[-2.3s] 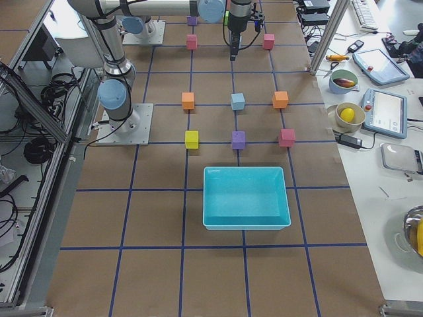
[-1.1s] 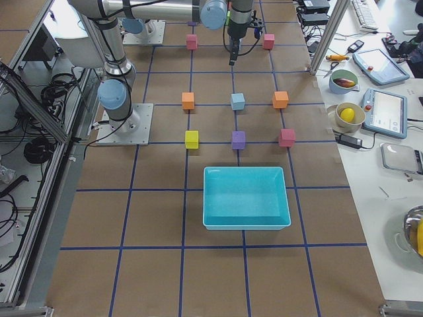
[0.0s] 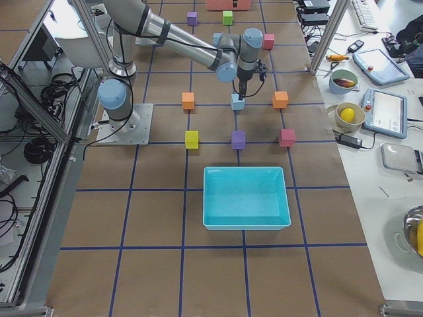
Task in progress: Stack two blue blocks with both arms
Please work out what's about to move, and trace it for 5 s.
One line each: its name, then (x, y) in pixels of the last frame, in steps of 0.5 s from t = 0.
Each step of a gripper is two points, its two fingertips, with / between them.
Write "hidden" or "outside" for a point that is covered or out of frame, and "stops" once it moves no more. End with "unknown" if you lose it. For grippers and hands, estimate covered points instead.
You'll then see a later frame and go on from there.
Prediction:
light blue block: (238, 101) (238, 101) (235, 98) (227, 86) (219, 75) (208, 68) (204, 67) stops
light blue block: hidden hidden (237, 42) (237, 42) (237, 42) (238, 40) (238, 38) (237, 36) (230, 29) (221, 37) (212, 47)
right gripper: (241, 100)/(241, 94) (239, 104)/(239, 98) (235, 103)/(235, 97) (227, 91)/(227, 85) (218, 78)/(219, 73) (207, 71)/(208, 66) (203, 71)/(203, 65) (202, 73)/(203, 67) (208, 71)/(208, 65) (219, 73)/(219, 67) (230, 76)/(230, 70)
left gripper: outside outside (242, 35)/(242, 31) (240, 39)/(240, 34) (239, 43)/(239, 38) (239, 43)/(239, 38) (239, 41)/(239, 36) (238, 38)/(238, 34) (230, 32)/(230, 27) (221, 39)/(221, 35) (213, 50)/(213, 45)

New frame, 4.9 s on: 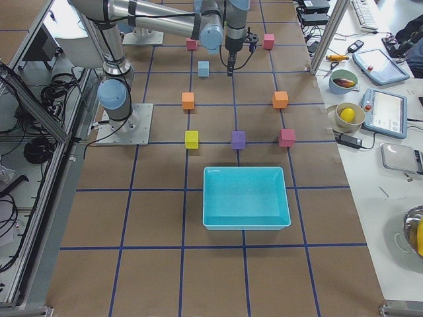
light blue block: (213, 46) (208, 53) (206, 56) (205, 58) stops
right gripper: (230, 76)/(230, 70) (227, 72)/(227, 66) (225, 69)/(225, 63) (223, 67)/(223, 61) stops
left gripper: (213, 49)/(213, 44) (209, 56)/(209, 51) (206, 60)/(206, 54) (205, 62)/(205, 56) (204, 64)/(204, 57) (205, 62)/(205, 56) (207, 59)/(207, 53) outside outside outside outside

